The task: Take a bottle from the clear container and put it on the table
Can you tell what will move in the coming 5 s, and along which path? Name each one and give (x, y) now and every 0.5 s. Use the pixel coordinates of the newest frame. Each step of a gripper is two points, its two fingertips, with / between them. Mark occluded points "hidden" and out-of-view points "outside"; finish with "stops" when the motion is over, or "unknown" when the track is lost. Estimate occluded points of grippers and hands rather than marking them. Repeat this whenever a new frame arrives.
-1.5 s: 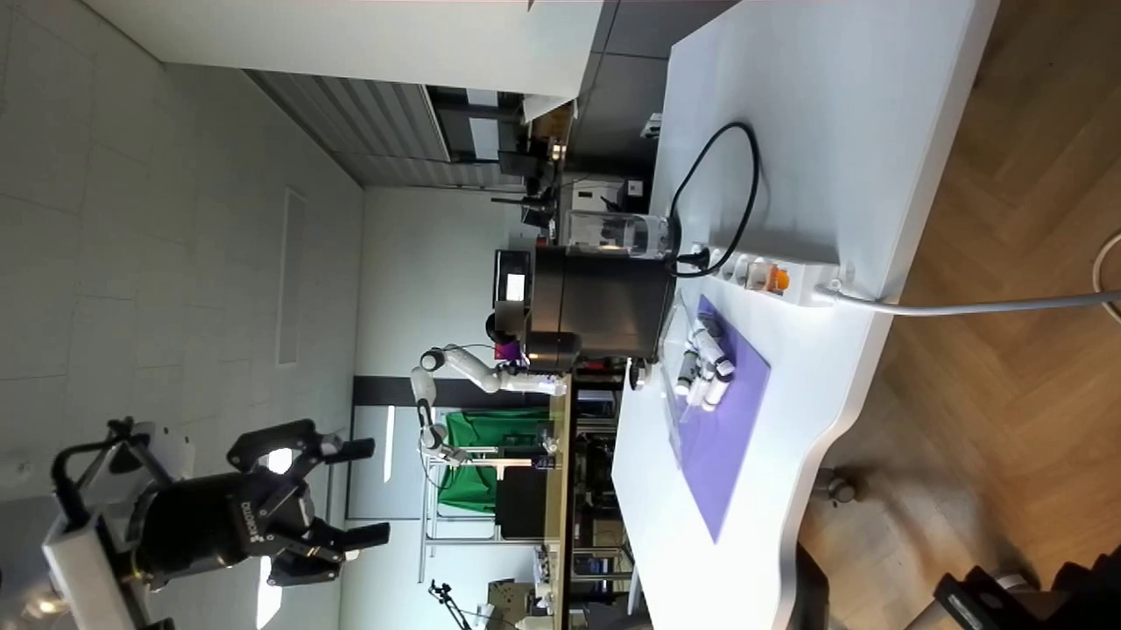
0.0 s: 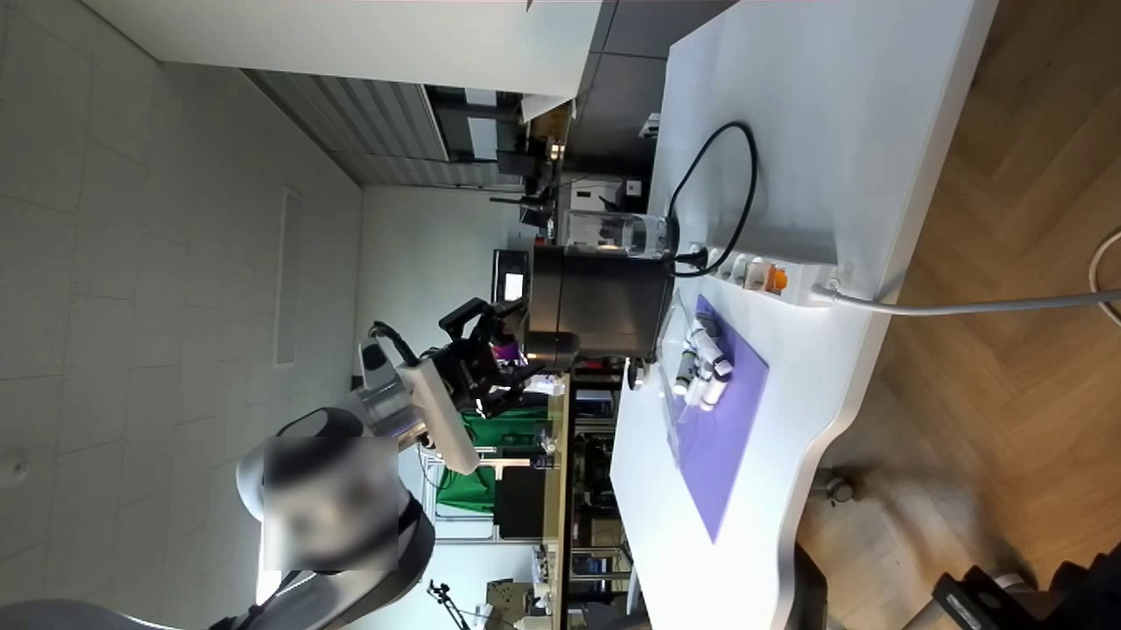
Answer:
gripper: (519, 304)/(540, 360) (499, 285)/(523, 340) (516, 261)/(536, 310) (593, 310)/(601, 353) (641, 332)/(647, 373) (659, 338)/(663, 379) (661, 338)/(665, 380) (666, 340)/(670, 382) (675, 348)/(676, 379) (682, 358)/(682, 370) (688, 359)/(686, 376)

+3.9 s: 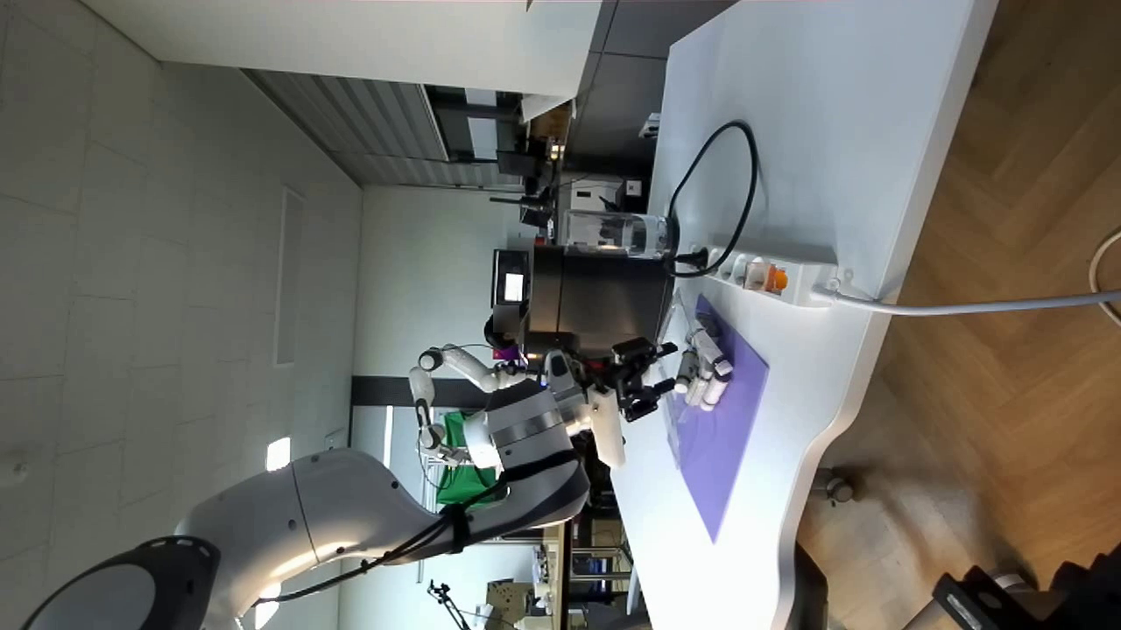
small dark bottle with white cap: (685, 373) (685, 373) (685, 373) (677, 375) (652, 381) (628, 387) (633, 424) (651, 457) (667, 466) (676, 476) (676, 476)
gripper: (674, 346)/(675, 381) (682, 358)/(682, 371) (687, 358)/(685, 377) (683, 356)/(681, 369) (627, 334)/(628, 348) (611, 355)/(609, 369) (648, 438)/(645, 452) (655, 452)/(655, 466) (670, 460)/(669, 473) (677, 475)/(675, 486) (679, 475)/(676, 490)

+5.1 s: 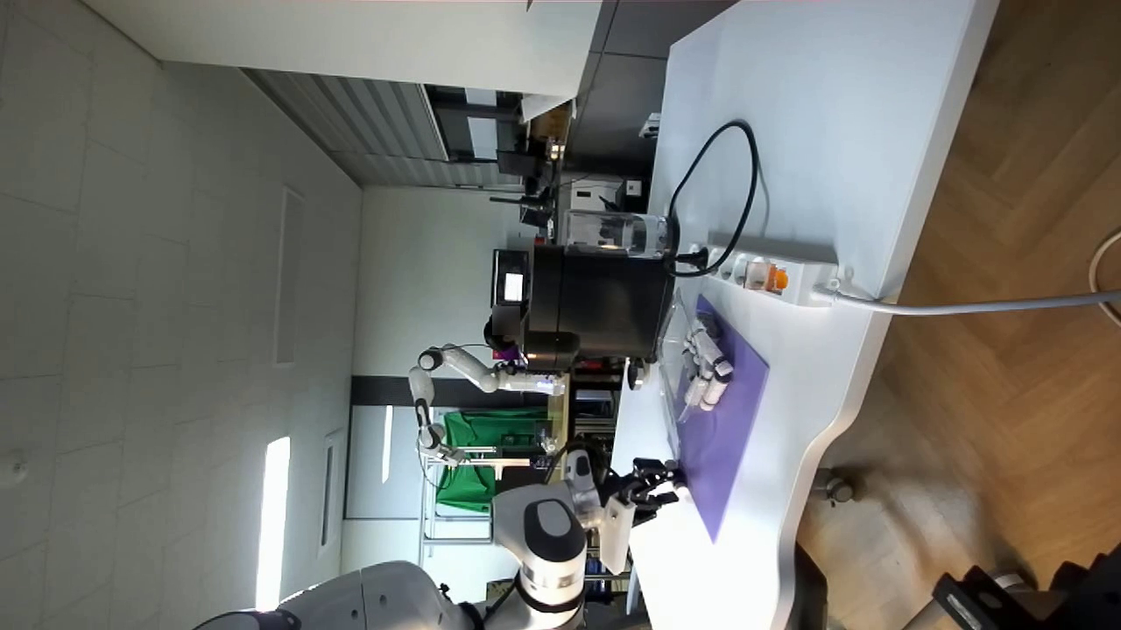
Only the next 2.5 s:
gripper: (680, 474)/(675, 495) (674, 467)/(665, 503) (667, 456)/(659, 492) (668, 457)/(661, 493) (667, 457)/(660, 493) (618, 464)/(612, 500)

